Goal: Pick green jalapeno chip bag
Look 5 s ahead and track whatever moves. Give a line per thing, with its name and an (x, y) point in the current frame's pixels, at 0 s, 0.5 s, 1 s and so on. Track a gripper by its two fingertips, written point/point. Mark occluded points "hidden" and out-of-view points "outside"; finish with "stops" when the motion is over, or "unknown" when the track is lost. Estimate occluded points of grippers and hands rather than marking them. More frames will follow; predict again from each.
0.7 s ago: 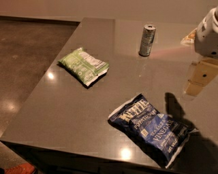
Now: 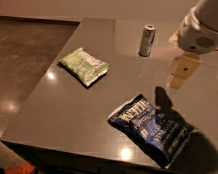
green jalapeno chip bag: (84, 67) (84, 67) (84, 67) (84, 67) (84, 67) (84, 67) (84, 65) (83, 64) (83, 62) (89, 56) (90, 49)
robot gripper: (172, 91)/(170, 41) (148, 85)/(152, 41) (126, 81)/(135, 42) (108, 80)/(119, 44) (95, 79)/(107, 46) (90, 79)/(101, 50) (88, 77)/(98, 53) (87, 75)/(95, 56) (87, 73)/(93, 59) (93, 65)/(95, 60) (95, 57)/(97, 53)

